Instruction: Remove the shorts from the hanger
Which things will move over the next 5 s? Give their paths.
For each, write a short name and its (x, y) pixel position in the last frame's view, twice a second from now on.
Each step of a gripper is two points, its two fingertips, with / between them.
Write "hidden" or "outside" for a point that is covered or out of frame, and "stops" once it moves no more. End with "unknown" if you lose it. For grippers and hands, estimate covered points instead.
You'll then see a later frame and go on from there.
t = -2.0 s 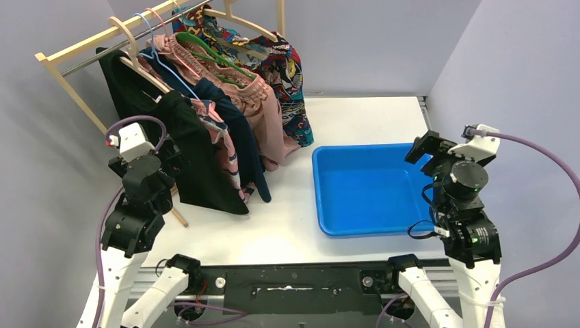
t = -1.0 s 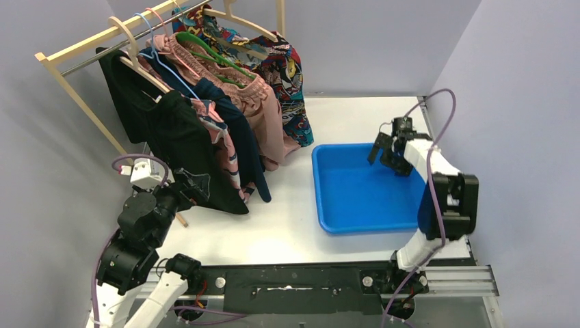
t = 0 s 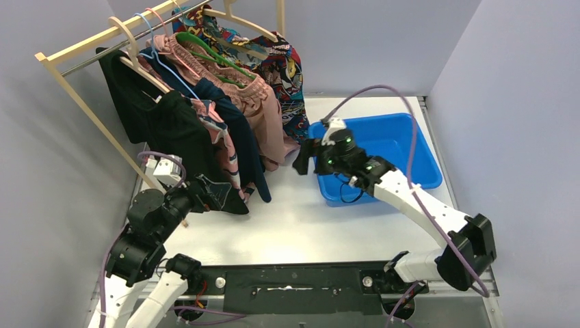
blue plastic bin: (374, 159) (382, 158) (389, 157) (397, 156) (397, 156) (400, 157) (418, 135) (418, 138) stops
robot's left gripper: (205, 181)/(230, 182) (205, 190)/(228, 189) (203, 191)/(226, 189) (203, 191)/(226, 189) (204, 191)/(226, 189) (203, 190)/(226, 189) (203, 190)/(226, 189) (203, 190)/(226, 189) (181, 198)/(201, 183) (163, 193)/(185, 175) (131, 185)/(155, 163)
robot's right gripper: (296, 164)/(319, 162) (285, 193)/(311, 187) (339, 200)/(366, 208) (364, 170)/(389, 186) (379, 109)/(399, 125) (368, 123)/(377, 126) (370, 123)/(375, 123) (365, 123)/(373, 124) (333, 120)/(352, 120) (314, 163)/(334, 163) (313, 171)/(332, 173)

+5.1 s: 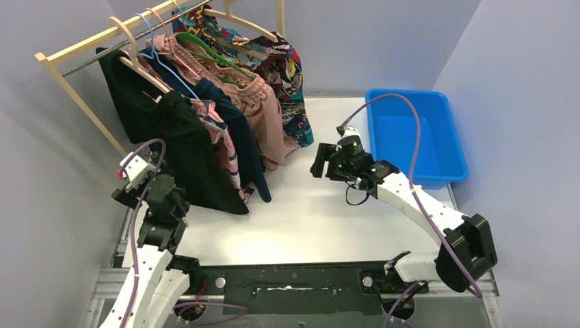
light wooden hanger: (143, 65) (143, 65) (147, 53) (149, 52) (149, 60) (150, 65) (150, 65) (148, 65) (144, 65) (139, 65) (138, 65)
robot's left gripper: (125, 185)/(149, 162) (120, 162)/(147, 144) (128, 147)/(156, 134) (125, 127)/(154, 116) (131, 150)/(159, 137) (126, 161)/(153, 143) (132, 179)/(155, 158) (155, 187)/(176, 171) (158, 193)/(178, 180) stops
robot's right gripper: (313, 170)/(332, 172) (316, 170)/(336, 172) (316, 166)/(336, 168) (317, 165)/(337, 168) (317, 163)/(337, 166) (268, 161)/(285, 151) (208, 148)/(223, 131) (190, 132)/(199, 123) (193, 124)/(194, 123) (192, 119)/(193, 118) (183, 116)/(185, 115)

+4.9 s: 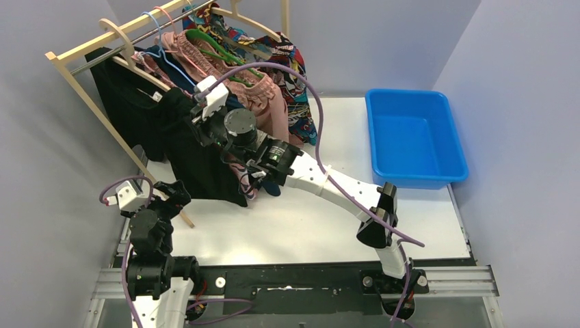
black shorts: (167, 132) (169, 132) (170, 132) (173, 138) (175, 144) (173, 141) (170, 137) (170, 136) (172, 136) (173, 135) (167, 120)
light wooden hanger: (137, 65) (141, 66) (144, 68) (144, 73) (145, 78) (144, 77) (143, 76) (144, 74) (145, 72) (148, 70) (161, 64)
robot's left gripper: (159, 194)/(179, 180) (159, 194)/(179, 180) (162, 192)/(182, 180) (165, 192)/(185, 179) (166, 192)/(186, 179) (173, 175)/(196, 163) (176, 162)/(199, 152) (181, 126)/(201, 116) (184, 98)/(195, 92) (187, 97)/(198, 91) (197, 94)/(199, 93)
robot's right gripper: (186, 116)/(188, 115) (182, 117)/(184, 116) (183, 117)/(185, 116) (182, 114)/(184, 112) (193, 124)/(195, 123) (207, 124)/(209, 122) (206, 134)/(209, 132) (213, 130)/(216, 128) (209, 139)/(211, 137) (206, 144)/(209, 142) (208, 148)/(210, 147)

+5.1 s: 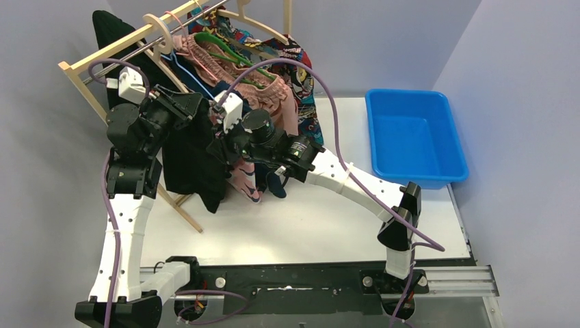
black shorts: (166, 116) (168, 120) (170, 125) (168, 130) (166, 135) (167, 139) (171, 144) (173, 148) (175, 152) (177, 157) (179, 161)
light wooden hanger: (164, 63) (164, 65) (164, 67) (158, 72) (152, 77) (148, 82) (145, 86) (150, 93) (159, 103) (168, 112) (176, 122)
wooden clothes rack with hanging garments: (195, 100) (195, 101) (196, 103) (191, 108) (185, 113) stops
robot's left gripper: (196, 94)/(199, 93) (195, 99)/(198, 98) (198, 98)/(201, 97) (199, 99)/(201, 98) (192, 103)/(194, 102) (187, 107)/(188, 106) (190, 108)/(190, 106) (192, 112)/(192, 111) (200, 110)/(200, 108) (207, 111)/(207, 110) (212, 142)/(213, 141)
robot's right gripper: (208, 149)/(210, 147) (216, 147)/(218, 146) (216, 145)/(220, 142) (214, 138)/(214, 138) (210, 142)/(214, 138) (217, 139)/(225, 132) (219, 143)/(227, 135) (223, 141)/(232, 132) (229, 137)/(239, 130) (235, 132)/(244, 126) (242, 146)/(250, 139)

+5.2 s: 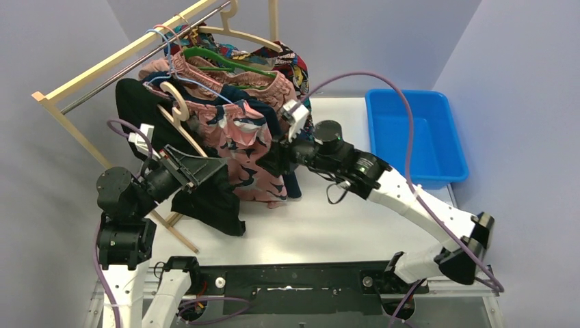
black shorts: (179, 163) (186, 180) (189, 186) (237, 186) (269, 191) (283, 194) (283, 197) (283, 200) stops
light wooden hanger: (180, 126) (178, 147) (171, 151) (236, 138) (256, 149) (271, 154) (277, 158) (273, 161) (266, 163) stops
robot's left gripper: (224, 160)/(224, 159) (220, 169)/(220, 168) (217, 169)/(217, 167) (219, 172)/(225, 169) (196, 148)/(210, 149) (207, 148)/(224, 147) (252, 160)/(267, 167) (254, 158)/(267, 163) (243, 158)/(261, 162) (166, 174)/(185, 162) (115, 195)/(140, 171)
robot's right gripper: (258, 159)/(267, 151) (229, 209)/(242, 184) (216, 192)/(219, 188) (279, 176)/(281, 174) (326, 158)/(327, 156) (328, 176)/(329, 174) (327, 192)/(327, 190) (320, 192)/(320, 190) (312, 194)/(313, 192) stops

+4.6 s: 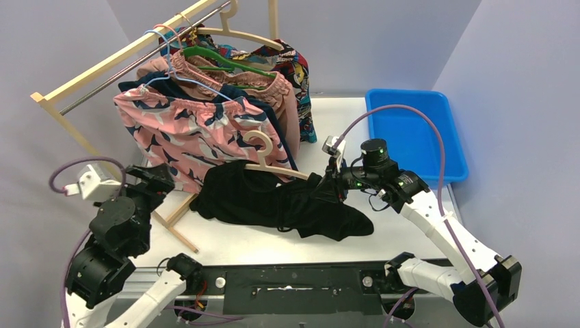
light wooden hanger: (265, 163) (265, 163) (265, 162) (266, 161) (266, 161) (264, 162) (265, 161) (268, 163) (263, 168) (259, 174) (258, 175)
wooden clothes rack with hanging garments: (182, 115) (182, 115) (192, 107) (200, 99) stops
robot's left gripper: (145, 180)/(165, 163) (118, 189)/(147, 167) (132, 168)/(165, 154) (141, 156)/(173, 143) (162, 174)/(187, 161) (222, 168)/(238, 166) (260, 165)/(275, 169) (261, 151)/(273, 155) (265, 161)/(267, 162) (256, 168)/(259, 169) (256, 170)/(259, 171)
robot's right gripper: (312, 193)/(312, 191) (311, 192)/(312, 191) (311, 192)/(312, 191) (311, 192)/(312, 190) (311, 192)/(312, 191) (309, 194)/(310, 193) (311, 196)/(311, 194) (312, 200)/(312, 198) (309, 203)/(310, 201) (304, 202)/(314, 193) (292, 199)/(298, 195)

